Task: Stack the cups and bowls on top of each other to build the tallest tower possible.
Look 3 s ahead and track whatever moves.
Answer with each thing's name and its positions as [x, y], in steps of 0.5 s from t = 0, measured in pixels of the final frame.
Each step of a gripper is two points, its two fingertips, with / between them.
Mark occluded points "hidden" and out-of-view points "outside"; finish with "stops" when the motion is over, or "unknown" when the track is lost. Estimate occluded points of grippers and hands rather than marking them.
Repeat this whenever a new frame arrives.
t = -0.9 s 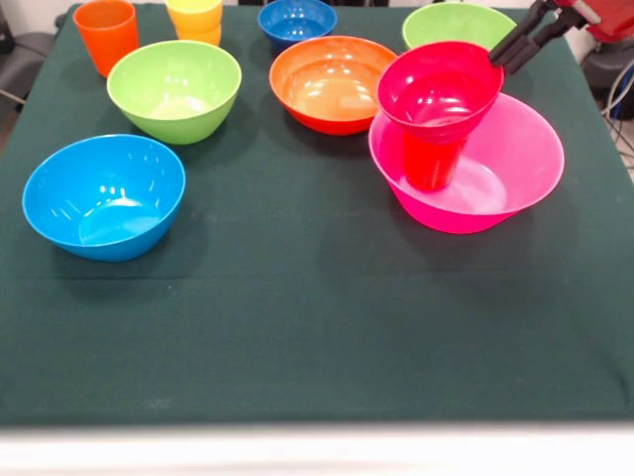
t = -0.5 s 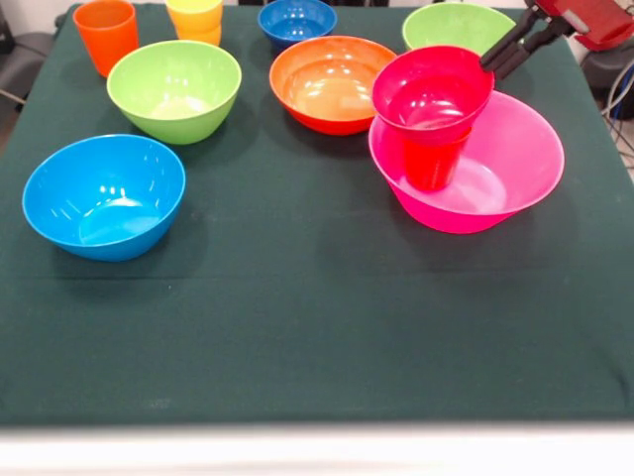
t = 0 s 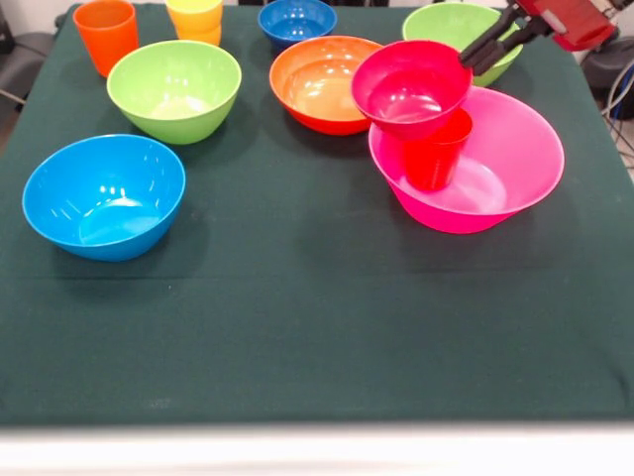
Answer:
small pink bowl: [412, 88] [407, 80] [419, 77] [410, 83] [402, 89] stops
gripper: [466, 73]/[466, 73] [463, 64]/[463, 64] [474, 62]/[474, 62] [461, 73]/[461, 73] [455, 78]/[455, 78] stops

